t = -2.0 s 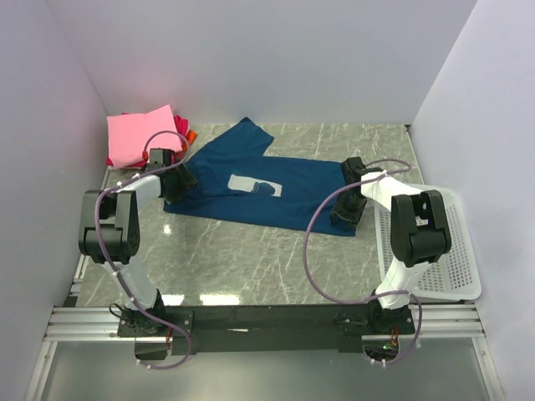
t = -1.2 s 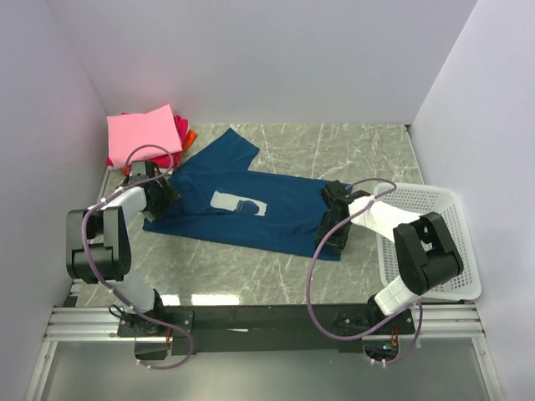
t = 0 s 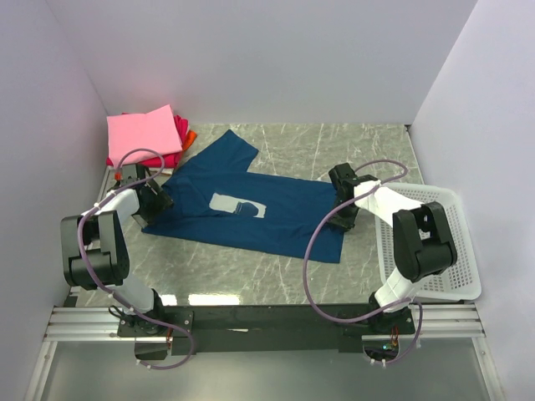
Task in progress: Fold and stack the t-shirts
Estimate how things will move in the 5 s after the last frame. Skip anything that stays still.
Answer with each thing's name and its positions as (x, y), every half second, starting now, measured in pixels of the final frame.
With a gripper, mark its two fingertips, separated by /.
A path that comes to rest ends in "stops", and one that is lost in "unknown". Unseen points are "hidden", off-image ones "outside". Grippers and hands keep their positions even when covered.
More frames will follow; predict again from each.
robot's left gripper: (154, 222)/(170, 208) (154, 222)/(170, 208) (153, 222)/(169, 208) (154, 222)/(169, 208) (153, 222)/(169, 208) (153, 222)/(169, 208) (153, 222)/(169, 208) (154, 217)/(169, 203) (174, 208)/(189, 197) (184, 215)/(195, 208) (191, 212)/(191, 212)
robot's right gripper: (333, 228)/(339, 231) (335, 231)/(336, 232) (336, 232)/(336, 232) (336, 233)/(338, 234) (335, 233)/(336, 233) (339, 235)/(339, 235) (341, 237)/(341, 237) (332, 221)/(340, 223) (311, 233)/(316, 235) stops

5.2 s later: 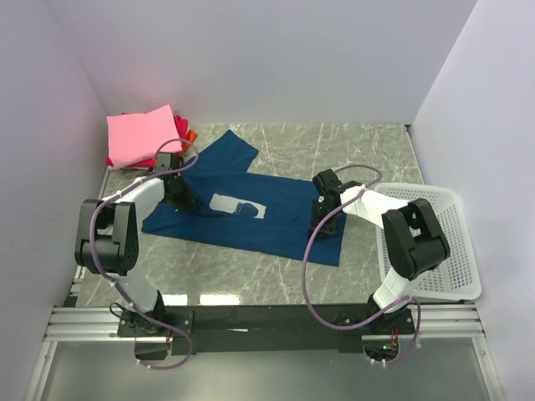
robot's left gripper: (193, 206)/(193, 206) (208, 193)/(208, 193) (219, 192)/(219, 192) (224, 191)/(224, 191) (222, 189)/(235, 181) (166, 195)/(180, 184) (150, 217)/(160, 210) (149, 221)/(159, 215) (140, 219)/(154, 210) (135, 234)/(141, 228) (139, 232)/(144, 228)

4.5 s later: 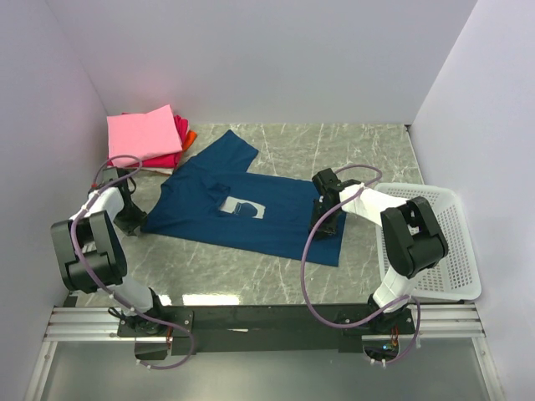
navy blue t-shirt: (240, 206) (240, 206) (240, 206) (240, 206) (240, 206) (241, 206) (241, 207) (241, 223) (246, 240) stops
robot's left gripper: (135, 234)/(142, 228) (140, 232)/(144, 228) (141, 224)/(141, 224) (139, 224)/(139, 224) (129, 225)/(141, 213) (161, 193)/(177, 182) (181, 201)/(194, 191) (176, 225)/(189, 214) (170, 238)/(183, 224) (191, 208)/(204, 197) (193, 215)/(206, 205)
robot's right gripper: (310, 237)/(315, 239) (310, 238)/(315, 239) (310, 237)/(315, 239) (310, 237)/(315, 239) (308, 237)/(315, 239) (304, 224)/(313, 226) (300, 233)/(309, 235) (305, 247)/(313, 250) (316, 262)/(325, 265) (309, 240)/(318, 242) (305, 250)/(314, 252)

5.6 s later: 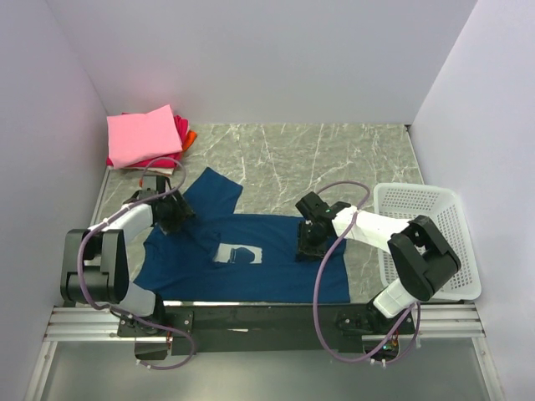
navy blue t-shirt: (237, 251) (237, 251) (237, 251) (237, 251) (237, 251) (237, 251) (237, 251) (237, 251) (237, 251) (237, 245) (239, 230)
robot's left gripper: (180, 228)/(195, 217) (176, 194)/(191, 183) (178, 175)/(193, 164) (180, 176)/(196, 166) (181, 172)/(196, 162) (186, 173)/(201, 164) (193, 169)/(206, 162) (203, 171)/(214, 166) (204, 171)/(210, 169) (207, 170)/(207, 170) (208, 157)/(208, 157)
robot's right gripper: (297, 259)/(306, 261) (308, 235)/(318, 237) (338, 226)/(347, 229) (341, 223)/(349, 227) (344, 220)/(351, 222) (344, 218)/(344, 218) (344, 217)/(344, 217) (343, 217)/(343, 217) (343, 217)/(343, 217) (343, 217)/(343, 217) (342, 203)/(342, 203)

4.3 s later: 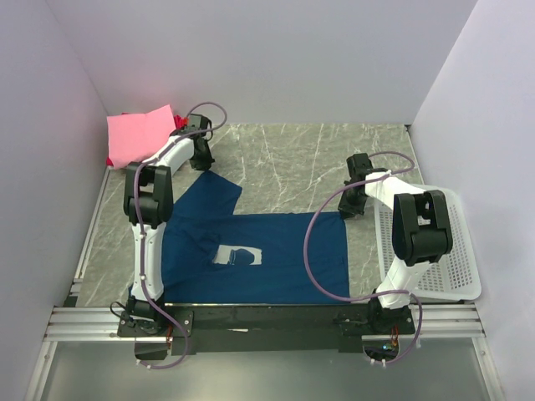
navy blue t-shirt: (237, 251) (238, 236) (240, 221) (242, 211) (242, 218) (242, 224) (242, 227) stops
robot's left gripper: (207, 170)/(207, 170) (209, 165)/(209, 165) (199, 138)/(199, 138) (200, 130)/(200, 130) (190, 171)/(190, 171) (168, 187)/(168, 187) (155, 206)/(155, 206) (149, 225)/(156, 221) (159, 207)/(169, 200) (181, 200)/(190, 194) (184, 203)/(193, 197)
robot's right gripper: (343, 217)/(343, 217) (342, 212)/(342, 212) (342, 186)/(342, 186) (342, 186)/(342, 186) (345, 191)/(345, 191) (346, 200)/(346, 200) (346, 210)/(346, 210) (341, 216)/(351, 219) (334, 196)/(345, 200) (314, 199)/(323, 201) (315, 210)/(324, 212)

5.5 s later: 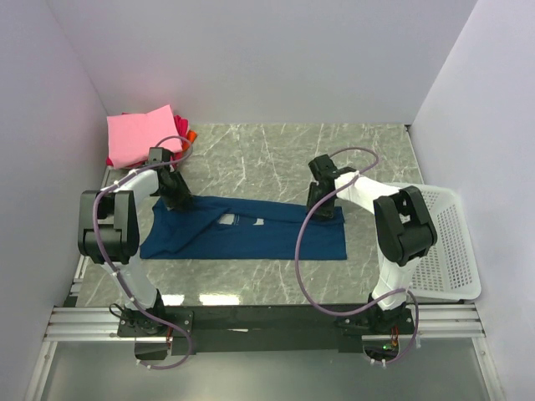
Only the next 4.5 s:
robot's left gripper: (184, 208)/(193, 203) (185, 207)/(194, 202) (181, 209)/(191, 203) (174, 209)/(184, 203) stops
robot's right gripper: (309, 217)/(318, 219) (312, 223)/(321, 225) (316, 224)/(325, 226) (321, 228)/(330, 231) (329, 202)/(339, 206) (329, 215)/(339, 218) (330, 215)/(340, 218) (327, 223)/(337, 226) (326, 230)/(335, 233) (320, 216)/(330, 218)

